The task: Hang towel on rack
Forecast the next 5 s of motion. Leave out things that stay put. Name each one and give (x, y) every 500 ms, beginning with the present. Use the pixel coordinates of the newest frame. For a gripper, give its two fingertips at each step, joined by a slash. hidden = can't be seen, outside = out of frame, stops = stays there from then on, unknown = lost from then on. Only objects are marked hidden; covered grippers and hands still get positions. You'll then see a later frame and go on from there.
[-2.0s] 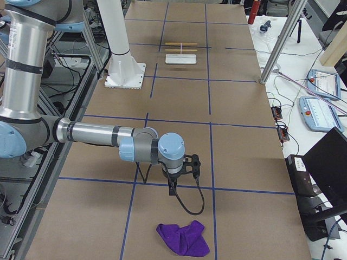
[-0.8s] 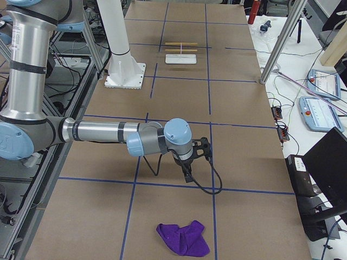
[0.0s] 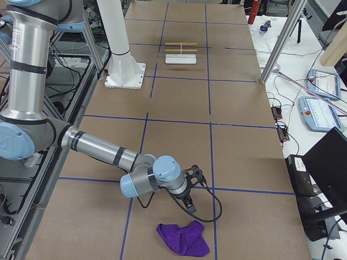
purple towel: (184, 239) (184, 239) (184, 239) (184, 239) (185, 238) (193, 224) (209, 196) (219, 162) (212, 113) (205, 85) (194, 66)
robot's left gripper: outside outside outside outside outside outside outside outside (216, 3)/(211, 7) (210, 22)/(209, 23) (204, 35)/(207, 35)
robot's right gripper: (184, 190)/(193, 208) (187, 212)/(197, 228) (190, 219)/(197, 230) (187, 226)/(193, 235) (186, 229)/(191, 236) (193, 224)/(194, 224) (209, 196)/(209, 196) (224, 139)/(224, 139) (216, 92)/(217, 92) (206, 63)/(206, 63) (194, 45)/(194, 45)

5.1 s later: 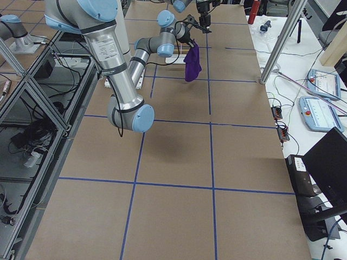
purple towel: (192, 63) (191, 61) (190, 59) (189, 57) (189, 58) (189, 60) (188, 58) (186, 54) (183, 50) stops
robot's left gripper: (204, 36)/(207, 36) (195, 45)/(199, 45) (194, 49)/(199, 49) (194, 51)/(198, 51) (193, 53)/(194, 53) (193, 53)/(193, 53) (193, 48)/(193, 48) (190, 40)/(190, 40) (186, 38)/(186, 38) (182, 36)/(182, 36) (182, 37)/(182, 37)
robot's right gripper: (193, 44)/(193, 45) (191, 41)/(191, 41) (191, 40)/(191, 40) (190, 37)/(190, 38) (190, 37)/(190, 37) (189, 38)/(190, 39) (186, 44)/(191, 50) (195, 62)/(202, 72) (204, 82)/(212, 92) (204, 103)/(213, 113) (203, 112)/(213, 123)

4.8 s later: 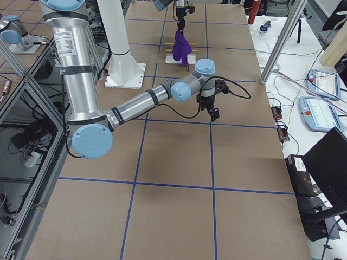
robot's left gripper: (182, 36)/(182, 36) (184, 37)/(182, 38) (192, 25)/(187, 28) (192, 13)/(190, 16) (189, 6)/(188, 9) (188, 1)/(187, 5) outside/(188, 2) stops
robot's right gripper: (203, 110)/(213, 120) (203, 115)/(213, 125) (204, 130)/(211, 143) (194, 163)/(196, 180) (184, 170)/(183, 189) (190, 166)/(189, 185) stops

